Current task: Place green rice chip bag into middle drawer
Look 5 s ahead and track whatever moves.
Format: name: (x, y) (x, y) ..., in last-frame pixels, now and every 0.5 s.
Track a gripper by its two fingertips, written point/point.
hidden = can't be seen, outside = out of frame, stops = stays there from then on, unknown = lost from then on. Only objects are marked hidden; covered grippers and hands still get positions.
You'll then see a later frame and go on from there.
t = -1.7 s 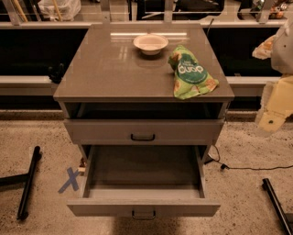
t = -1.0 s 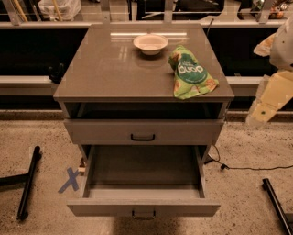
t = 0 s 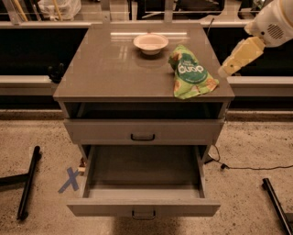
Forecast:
green rice chip bag: (190, 74) (190, 74) (190, 74) (190, 74) (190, 74) (190, 74) (190, 74) (187, 72) (184, 60) (185, 65) (187, 70)
robot gripper: (222, 75)/(221, 71) (206, 72)/(206, 69) (191, 69)/(192, 67) (179, 68)/(181, 66) (173, 68)/(177, 66) (168, 69)/(173, 66) (168, 69)/(172, 66) (170, 67)/(173, 64) (173, 55)/(175, 54) (175, 59)/(176, 57) (178, 63)/(178, 60)

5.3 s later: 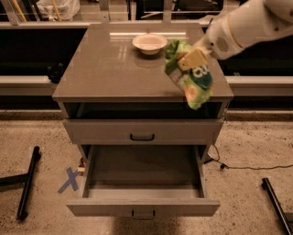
green rice chip bag: (189, 73) (190, 92) (192, 111) (193, 124) (192, 135) (190, 151) (188, 164) (183, 169) (178, 170) (175, 173) (171, 175)
robot gripper: (179, 66)/(179, 61) (182, 86)/(181, 81) (184, 105)/(184, 100) (185, 118)/(185, 112) (184, 128)/(184, 123) (182, 143)/(182, 138) (179, 155)/(179, 151) (175, 160)/(175, 156) (170, 162)/(170, 157) (167, 164)/(167, 160) (164, 166)/(164, 162)

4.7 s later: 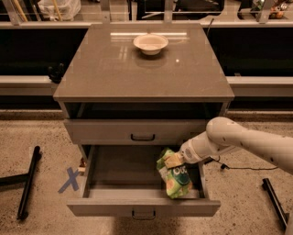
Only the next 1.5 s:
green rice chip bag: (174, 174) (170, 176) (167, 178) (168, 179)
robot gripper: (166, 165)/(166, 161) (163, 166)/(163, 162) (159, 168)/(160, 163) (160, 169)/(160, 163)

